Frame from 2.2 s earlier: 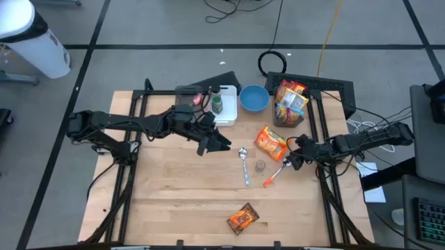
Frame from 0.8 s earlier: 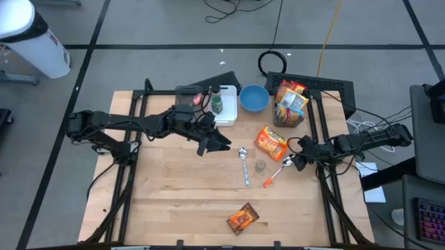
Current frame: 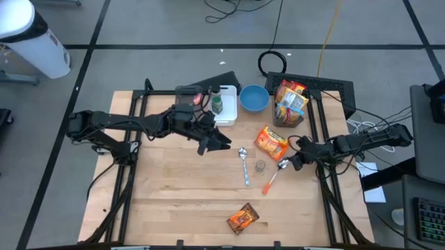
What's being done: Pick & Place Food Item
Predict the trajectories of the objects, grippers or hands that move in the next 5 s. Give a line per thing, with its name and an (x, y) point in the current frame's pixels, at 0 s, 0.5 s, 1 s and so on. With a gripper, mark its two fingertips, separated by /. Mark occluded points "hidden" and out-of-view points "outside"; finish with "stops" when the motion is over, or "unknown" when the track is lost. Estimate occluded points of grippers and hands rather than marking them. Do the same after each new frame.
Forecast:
orange-handled spoon: (275, 176) (264, 173) (258, 172) (249, 168) (240, 167) (233, 166) (227, 165) (223, 163) (223, 163) (216, 157) (198, 141)
robot's left gripper: (231, 143)/(230, 148) (231, 142)/(230, 147) (232, 140)/(231, 144) (232, 140)/(231, 144) (233, 141)/(233, 145) (232, 142)/(233, 146) (231, 142)/(233, 147) (232, 144)/(232, 145) (232, 145)/(232, 145) (233, 144)/(233, 145) (211, 126)/(211, 126)
robot's right gripper: (289, 159)/(289, 159) (279, 157)/(279, 157) (273, 155)/(273, 155) (265, 144)/(265, 144) (253, 144)/(253, 144) (245, 141)/(245, 141) (238, 139)/(238, 139) (236, 139)/(236, 139) (236, 140)/(236, 139) (235, 137)/(235, 130) (235, 128)/(235, 122)

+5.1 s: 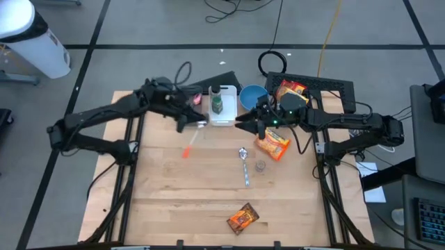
orange-handled spoon: (194, 138) (180, 117) (182, 100) (186, 97) (186, 99) (186, 99) (187, 102) (188, 105) (189, 107) stops
robot's left gripper: (205, 120)/(205, 120) (187, 99)/(187, 99) (190, 82)/(190, 83) (194, 83)/(194, 83) (193, 88)/(193, 88) (193, 87)/(193, 87) (196, 91)/(196, 91) (197, 96)/(197, 96) stops
robot's right gripper: (235, 125)/(236, 120) (235, 112)/(238, 107) (237, 109)/(241, 104) (239, 115)/(243, 109) (240, 117)/(244, 111) stops

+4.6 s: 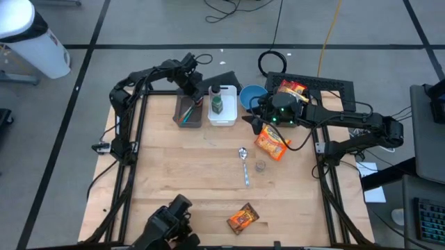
robot's left gripper: (197, 98)/(198, 99) (196, 97)/(199, 99) (192, 98)/(197, 101) (187, 84)/(192, 89) (182, 64)/(188, 68) (181, 47)/(187, 53) (178, 59)/(179, 66) (156, 92)/(155, 101) (151, 113)/(147, 122) (177, 131)/(172, 137) (211, 151)/(210, 159)
robot's right gripper: (242, 117)/(247, 111) (242, 117)/(247, 111) (242, 117)/(247, 111) (242, 117)/(247, 111) (241, 115)/(245, 109) (240, 114)/(244, 109) (240, 113)/(244, 108) (237, 107)/(241, 102) (235, 124)/(239, 118) (237, 154)/(240, 145) (260, 178)/(263, 168)

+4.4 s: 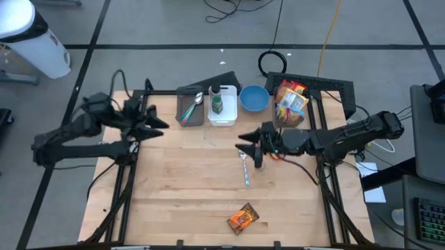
robot's left gripper: (171, 127)/(166, 134) (205, 146)/(202, 154) (230, 163)/(232, 174) (235, 164)/(238, 175) (236, 155)/(239, 166) (237, 150)/(241, 159) stops
robot's right gripper: (236, 145)/(238, 138) (255, 175)/(258, 165) (271, 182)/(275, 173) (270, 180)/(273, 172) (269, 175)/(271, 168) (267, 172)/(270, 165) (265, 178)/(268, 169) (262, 172)/(267, 159) (258, 173)/(263, 160) stops

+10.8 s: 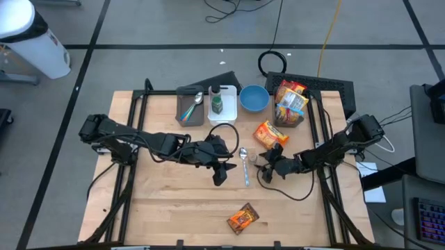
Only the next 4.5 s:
small glass jar: (252, 158) (252, 157) (252, 157) (252, 160) (250, 160) (250, 165) (252, 160) (252, 155) (257, 162) (262, 169)
robot's left gripper: (234, 157)/(237, 165) (234, 157)/(237, 166) (234, 157)/(237, 165) (234, 156)/(237, 165) (233, 157)/(236, 166) (234, 154)/(237, 162) (235, 153)/(238, 159) (239, 144)/(244, 144) (245, 158)/(251, 157) (258, 165)/(263, 163)
robot's right gripper: (254, 164)/(259, 155) (253, 164)/(257, 155) (251, 160)/(256, 151) (248, 164)/(252, 155) (247, 163)/(250, 156) (246, 169)/(248, 163) (248, 166)/(248, 160) (249, 162)/(249, 153) (255, 171)/(254, 163) (262, 178)/(261, 170)

